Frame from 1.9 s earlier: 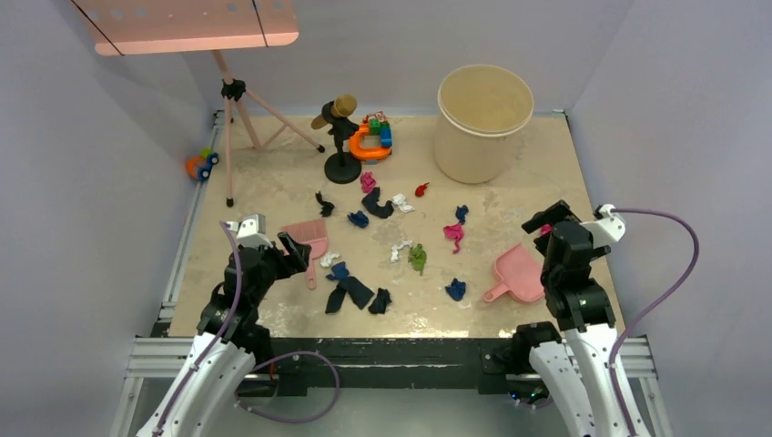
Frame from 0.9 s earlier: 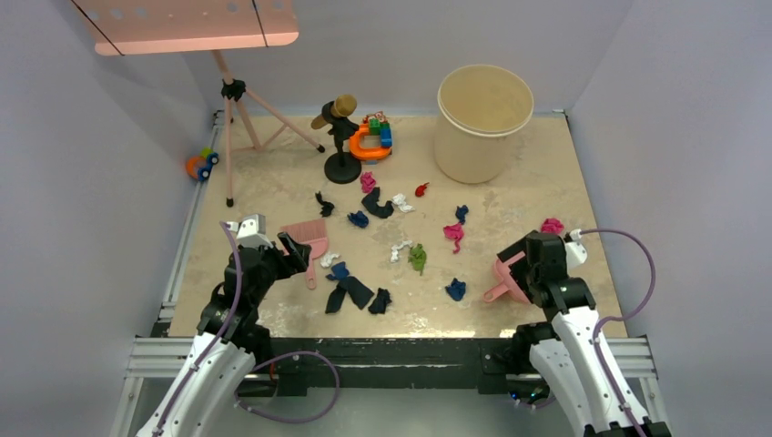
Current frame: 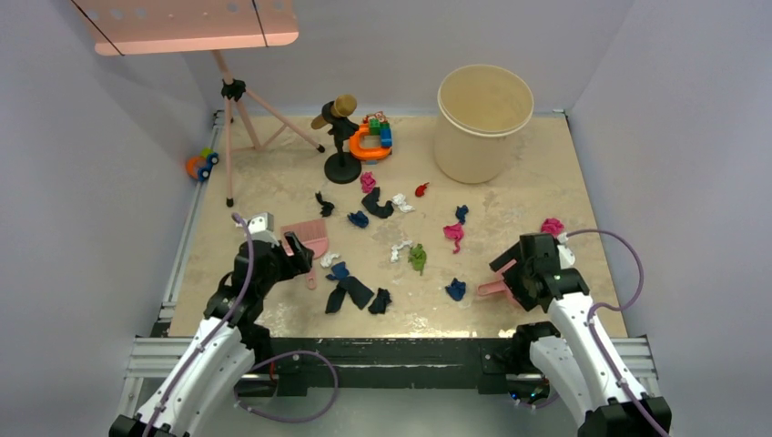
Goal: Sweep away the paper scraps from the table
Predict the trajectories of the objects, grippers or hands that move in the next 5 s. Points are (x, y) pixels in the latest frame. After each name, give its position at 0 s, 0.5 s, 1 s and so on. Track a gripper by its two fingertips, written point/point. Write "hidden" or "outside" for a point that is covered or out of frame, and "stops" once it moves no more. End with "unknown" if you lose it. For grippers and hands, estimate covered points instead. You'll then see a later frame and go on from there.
pink hand brush: (306, 241) (306, 241) (306, 241) (304, 243) (302, 244) (303, 242) (303, 241) (306, 241) (345, 234) (380, 237) (393, 240)
robot's left gripper: (286, 258)/(311, 252) (292, 257)/(317, 252) (293, 258)/(315, 255) (300, 257)/(317, 255) (299, 252)/(314, 251) (283, 260)/(305, 252) (292, 272)/(309, 265) (301, 266)/(307, 264) (326, 247)/(333, 247) (360, 256)/(366, 259) (370, 248)/(376, 251)
robot's right gripper: (493, 268)/(514, 294) (497, 249)/(519, 275) (498, 240)/(520, 265) (497, 235)/(520, 260) (498, 235)/(520, 260) (499, 235)/(521, 260) (499, 235)/(521, 260) (498, 234)/(520, 258) (451, 223)/(472, 232) (425, 223)/(443, 227) (409, 232)/(428, 238)

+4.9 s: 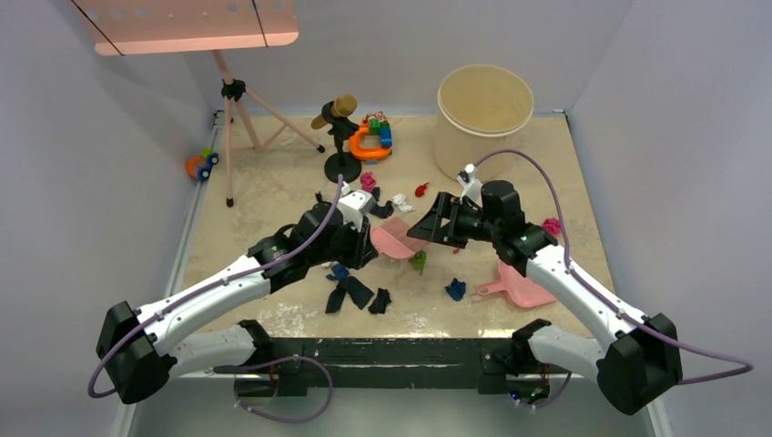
pink hand brush: (393, 240) (388, 243) (393, 237) (397, 234) (409, 230) (435, 202) (436, 194) (435, 197) (437, 198) (401, 200) (346, 207)
robot's left gripper: (371, 248)/(376, 252) (366, 251)/(372, 254) (370, 244)/(376, 247) (376, 244)/(382, 247) (361, 235)/(384, 242) (384, 233)/(392, 225) (398, 223)/(399, 216) (402, 219)/(402, 215) (402, 218)/(402, 218) (383, 219)/(384, 219) (325, 230)/(326, 230)
robot's right gripper: (409, 232)/(428, 237) (416, 245)/(437, 256) (410, 242)/(426, 256) (404, 243)/(410, 250) (412, 244)/(413, 244) (435, 221)/(436, 221) (434, 213)/(434, 213) (435, 215)/(435, 215) (434, 216)/(434, 216) (439, 216)/(451, 225) (458, 223)/(479, 231)

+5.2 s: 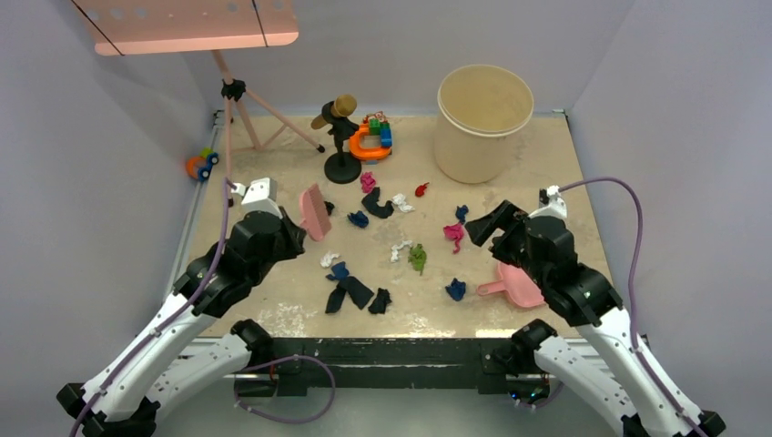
pink hand brush: (311, 214) (299, 217) (307, 223) (313, 231) (307, 232) (299, 230) stops
pink dustpan: (522, 282) (522, 282) (522, 280) (518, 268) (504, 228) (431, 219) (372, 233) (365, 243) stops
robot's left gripper: (301, 231)/(303, 230) (290, 234)/(292, 233) (297, 240)/(298, 239) (301, 245)/(303, 245) (295, 248)/(296, 248) (288, 243)/(290, 243) stops
robot's right gripper: (467, 224)/(493, 238) (483, 270)/(506, 293) (486, 277)/(500, 302) (487, 282)/(496, 296) (488, 254)/(496, 260) (438, 244)/(445, 242) (395, 259)/(401, 254) (382, 270)/(406, 251) (380, 265)/(404, 238) (376, 268)/(398, 247) (380, 271)/(395, 256)

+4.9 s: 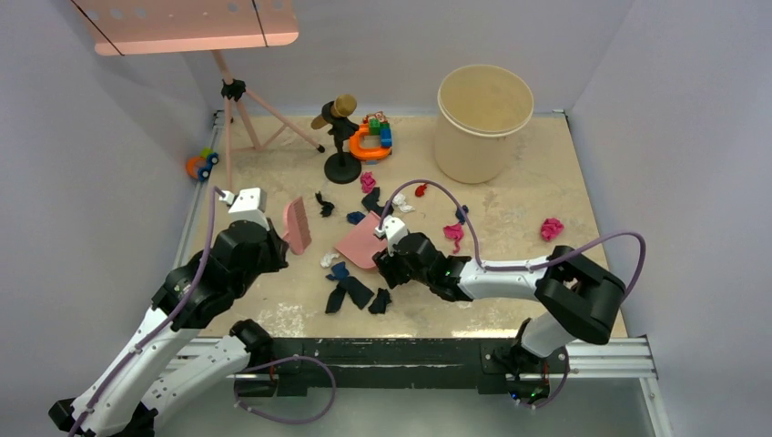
pink hand brush: (294, 228) (293, 228) hidden hidden hidden (356, 222) hidden hidden (350, 215) (315, 234) (316, 276)
pink dustpan: (364, 243) (363, 244) (384, 231) (406, 218) (452, 225) (472, 218) (475, 218) (480, 216) (478, 215) stops
small black paper scrap: (324, 205) (324, 205) (324, 205) (324, 205) (333, 211) (380, 242) (392, 244) stops
blue paper scrap: (357, 218) (357, 218) (358, 217) (358, 216) (363, 218) (386, 225) (387, 226) (387, 226) (391, 234) (397, 239) (397, 239)
curved black paper scrap: (376, 205) (376, 205) (376, 205) (376, 205) (377, 205) (380, 204) (380, 204) (380, 204) (388, 218) (394, 225) (394, 225)
small pink paper scrap: (368, 182) (368, 182) (368, 182) (368, 182) hidden hidden (368, 182) hidden hidden (384, 211) (384, 211)
robot's left gripper: (284, 243)/(285, 243) (282, 243)/(284, 243) (284, 239)/(286, 239) (294, 198)/(296, 198) (324, 198)/(325, 199) (350, 218)/(352, 220) (352, 174)/(353, 176) (377, 190)/(378, 192) (366, 189)/(367, 190) (315, 230)/(317, 230) (304, 288)/(306, 287)
robot's right gripper: (380, 271)/(395, 256) (385, 267)/(392, 260) (385, 257)/(391, 252) (422, 249)/(430, 246) (458, 254)/(467, 253) (472, 250)/(481, 250) (475, 250)/(484, 251) (477, 249)/(487, 249) (480, 247)/(490, 248) (476, 247)/(485, 248) (473, 245)/(482, 246)

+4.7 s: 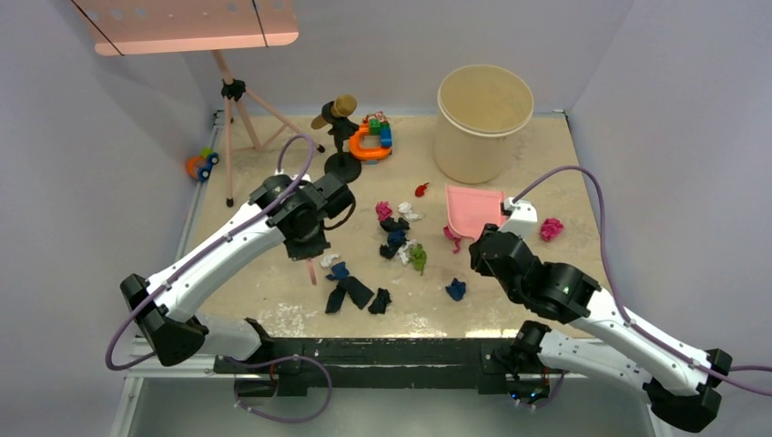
pink hand brush: (310, 261) (321, 291) (329, 285) (338, 296) (371, 291) (365, 270) (297, 262) (340, 255) (400, 244) (463, 231) hidden
pink dustpan: (474, 212) (475, 211) (478, 211) (478, 213) (483, 214) (486, 215) (482, 216) (485, 219) (503, 211) (533, 194) (555, 177)
small white paper scrap: (329, 258) hidden hidden hidden hidden (329, 258) (329, 258) (354, 255) (366, 254) stops
crumpled blue paper scrap: (338, 272) (338, 272) (353, 257) (364, 246) (364, 246) (364, 246) (364, 246) (371, 244) stops
narrow black paper scrap: (335, 299) (337, 298) (357, 287) (373, 279) (375, 272) (377, 273) (379, 286) stops
wide black paper scrap: (357, 291) (357, 291) (372, 277) (384, 266) (384, 263) (384, 263) (385, 268) stops
crumpled black paper scrap: (380, 302) (380, 302) (380, 302) (380, 302) (399, 290) (416, 279) stops
robot's left gripper: (307, 256)/(309, 255) (313, 291)/(314, 290) (364, 249)/(365, 248) (326, 292)/(327, 291) (378, 282)/(380, 281) (365, 258)/(366, 257) (299, 255)/(300, 254) (335, 244)/(337, 244) (358, 232)/(360, 232) (456, 225)/(457, 225) (532, 195)/(533, 195)
robot's right gripper: (473, 246)/(482, 247) (473, 245)/(482, 246) (476, 246)/(485, 247) (474, 247)/(483, 248) (475, 246)/(484, 248) (482, 248)/(491, 250) (477, 249)/(486, 250) (483, 252)/(492, 253) (486, 250)/(495, 253) (521, 229)/(531, 233) (534, 212)/(544, 218)

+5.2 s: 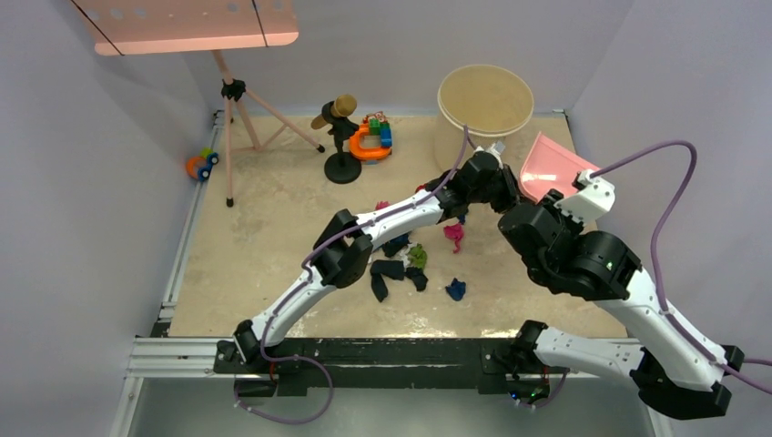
pink hand brush: hidden (493, 221) (451, 205) (454, 215) (443, 223) (421, 226) hidden (350, 188) (368, 205) (379, 234) (378, 239)
pink dustpan: (556, 173) (550, 176) (550, 179) (543, 182) (524, 191) (478, 221) (439, 274) (422, 321) (409, 310) (400, 286) (399, 275)
blue paper scrap: (399, 239) (399, 239) (399, 239) (399, 239) (394, 241) (386, 244) (386, 244) (386, 244) (386, 244) (386, 257) (386, 261)
curved black paper scrap: hidden (398, 225) (398, 225) (398, 225) (391, 225) (378, 226) (378, 226) (378, 226) (378, 226) hidden hidden
white paper scrap: hidden hidden (409, 211) (409, 211) (409, 211) hidden (397, 217) (397, 217) (397, 217) (401, 227) (402, 230)
small blue paper scrap: (462, 214) hidden hidden hidden hidden (399, 232) (399, 232) (399, 232) (399, 232) (394, 249) hidden
pink paper scrap with tail: (454, 237) (454, 237) (454, 237) (452, 237) (444, 243) (431, 255) hidden (431, 255) (431, 252) (431, 251) (428, 247)
round pink paper scrap: hidden hidden (478, 212) hidden hidden (413, 222) stops
crumpled blue paper scrap: hidden (373, 243) (373, 243) (373, 243) (372, 244) (370, 246) (370, 246) (370, 246) (370, 246) (376, 264) (377, 267)
narrow black paper scrap: (379, 287) (379, 287) (379, 287) (379, 287) (377, 288) (374, 290) (374, 290) (374, 290) (374, 287) (362, 296) (371, 288)
wide black paper scrap: (387, 269) (387, 269) (387, 269) (387, 269) (385, 271) (381, 273) stops
robot's left gripper: (534, 203)/(536, 203) (483, 217)/(484, 217) (440, 207)/(442, 207) (485, 211)/(486, 211) (414, 220)/(416, 219) (398, 210)/(400, 210) (348, 190)/(350, 191) (348, 184)/(349, 185) (366, 198)/(368, 199) (376, 225)/(377, 226) (372, 229)/(374, 229)
robot's right gripper: (534, 208)/(543, 214) (530, 212)/(539, 217) (531, 215)/(540, 220) (531, 217)/(540, 223) (511, 224)/(520, 229) (481, 248)/(490, 249) (449, 299)/(457, 295) (444, 337)/(451, 331) (433, 329)/(440, 324) (420, 308)/(428, 304) (416, 294)/(424, 290)

